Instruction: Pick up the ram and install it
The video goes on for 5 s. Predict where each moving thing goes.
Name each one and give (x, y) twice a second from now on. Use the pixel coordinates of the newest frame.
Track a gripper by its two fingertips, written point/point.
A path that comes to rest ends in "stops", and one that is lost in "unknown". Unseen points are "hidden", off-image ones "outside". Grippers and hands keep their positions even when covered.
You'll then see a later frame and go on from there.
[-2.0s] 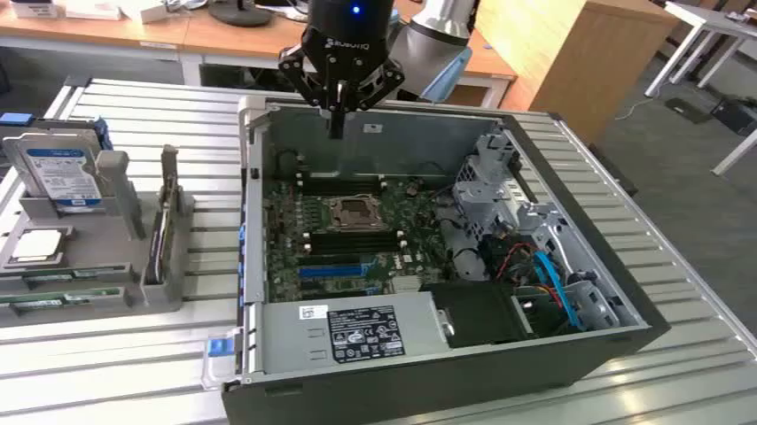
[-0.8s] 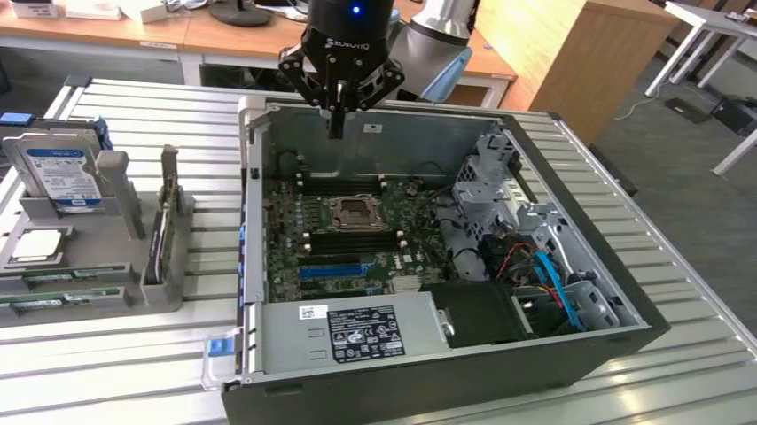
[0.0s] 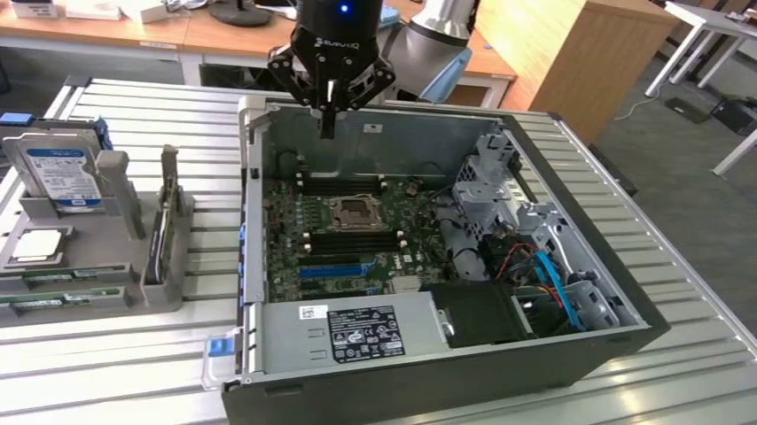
black two-finger gripper: (324, 137)/(331, 137) (313, 137)/(320, 137) (302, 136)/(309, 136) (290, 136)/(297, 136) (279, 136)/(286, 136) (265, 135)/(272, 135) (249, 135)/(256, 135) (234, 134)/(241, 134) (219, 134)/(226, 134) (201, 133)/(208, 133) (180, 133)/(188, 133)

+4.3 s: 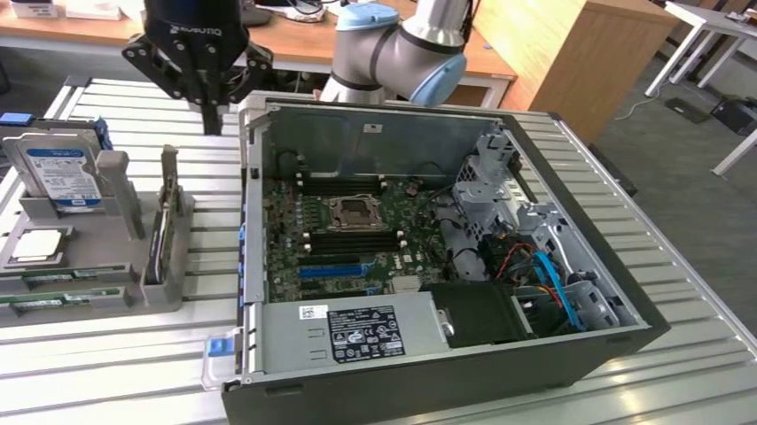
black two-finger gripper: (209, 133)/(216, 133) (189, 133)/(196, 133) (168, 133)/(175, 133) (147, 132)/(155, 132) (127, 132)/(135, 132) (108, 132)/(116, 132) (91, 133)/(99, 133) (73, 133)/(81, 133) (55, 133)/(63, 133) (38, 133)/(47, 133) (24, 133)/(33, 133)

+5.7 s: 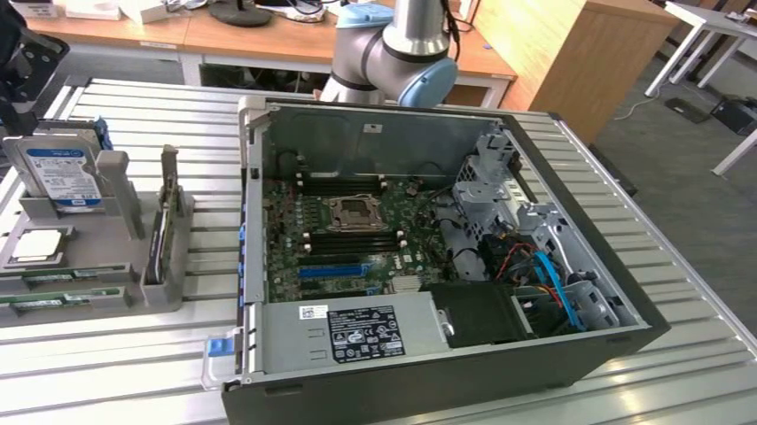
black two-finger gripper: (18, 135)/(27, 135) (15, 138)/(24, 138) (12, 140)/(22, 140) (11, 142)/(20, 142) stops

